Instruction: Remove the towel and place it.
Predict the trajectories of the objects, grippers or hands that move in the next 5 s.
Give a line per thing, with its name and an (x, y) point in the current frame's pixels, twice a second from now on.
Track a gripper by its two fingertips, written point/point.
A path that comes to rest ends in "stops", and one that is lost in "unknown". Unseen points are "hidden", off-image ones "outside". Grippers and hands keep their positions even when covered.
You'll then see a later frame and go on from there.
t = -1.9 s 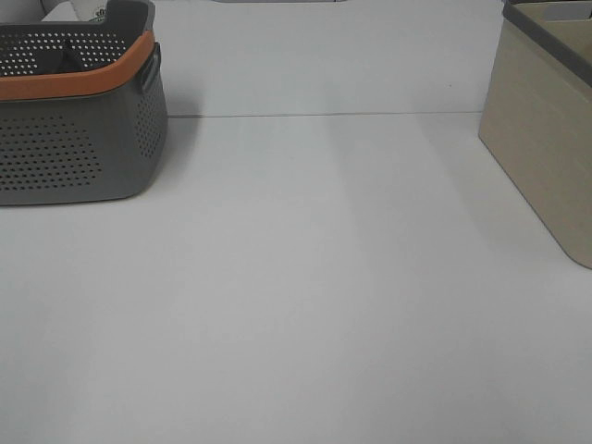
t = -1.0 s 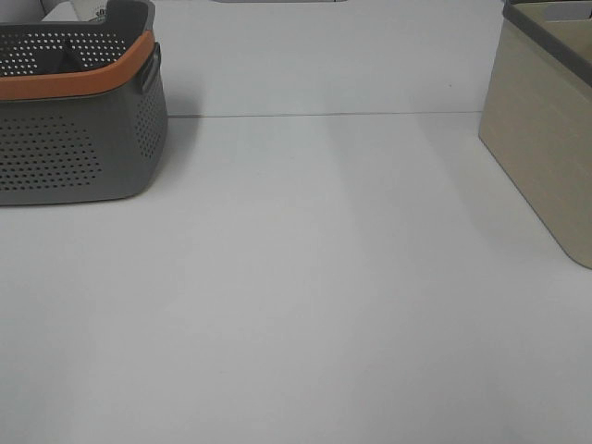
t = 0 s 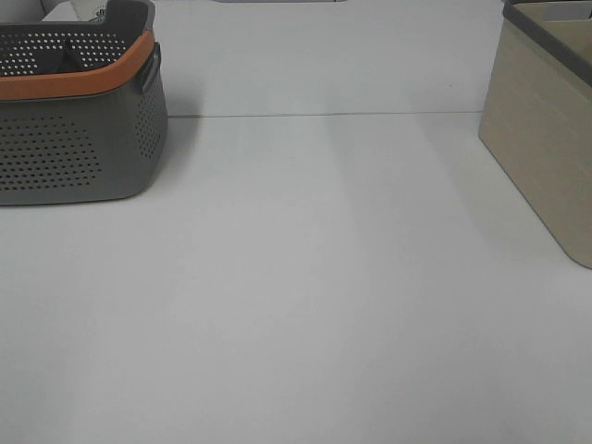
left gripper: outside outside outside outside outside outside outside (24, 41)/(80, 13) (40, 56)/(90, 29) (56, 64)/(89, 44) (66, 57)/(72, 54)

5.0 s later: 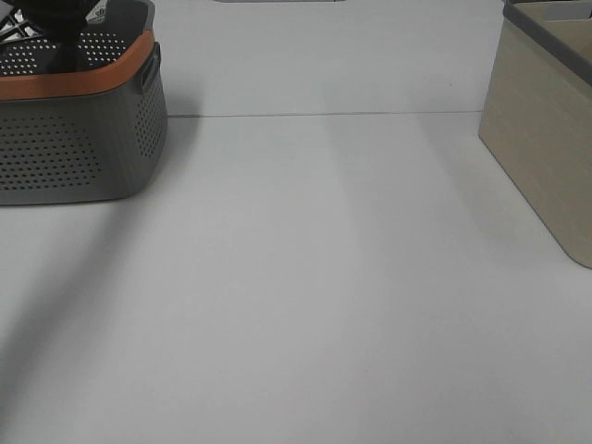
dark grey towel: (57, 111) (48, 71) (45, 41) (43, 15) (122, 1) (179, 0) (267, 38) (261, 104) (255, 122) (241, 121) (270, 128)
right gripper: outside outside outside outside outside outside outside outside outside (451, 165)/(486, 104) (327, 205)/(358, 160)

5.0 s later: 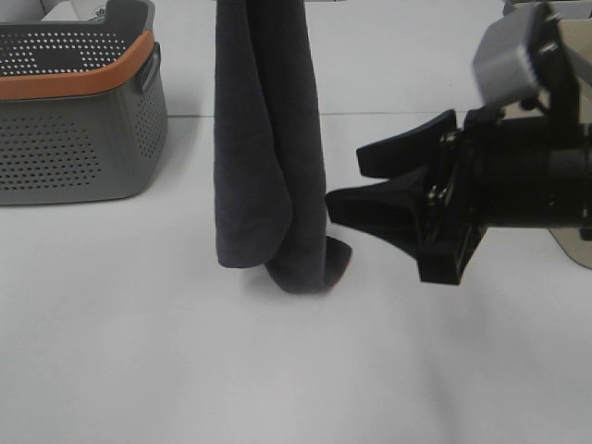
dark grey towel: (270, 128) (272, 128) (265, 128) (263, 124) (261, 122) (261, 127) (263, 134) (287, 134) (313, 94) (325, 78) (323, 59)
right gripper: (327, 205)/(358, 160) (289, 237)/(316, 197) (258, 222)/(284, 186) (247, 203)/(271, 171) (228, 223)/(256, 194) (240, 235)/(251, 220) (300, 221)/(304, 214) (386, 161)/(391, 153) (462, 11)/(466, 6) outside outside

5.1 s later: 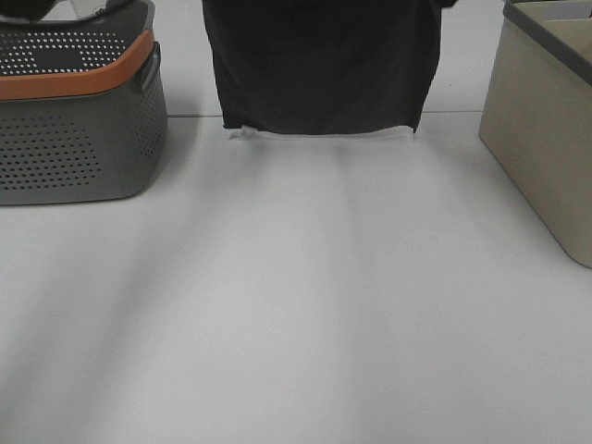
dark grey towel: (322, 54) (330, 137) (326, 184) (322, 210) (320, 225) stops
left gripper: outside (219, 125)/(216, 118) (205, 196)/(203, 185) (211, 211)/(184, 195) (205, 202)/(164, 181) (184, 161)/(142, 133) outside outside outside outside outside
right gripper: outside (437, 118)/(441, 111) (438, 235)/(443, 229) (426, 278)/(438, 266) (427, 288)/(456, 260) (447, 252)/(507, 193) outside outside outside outside outside

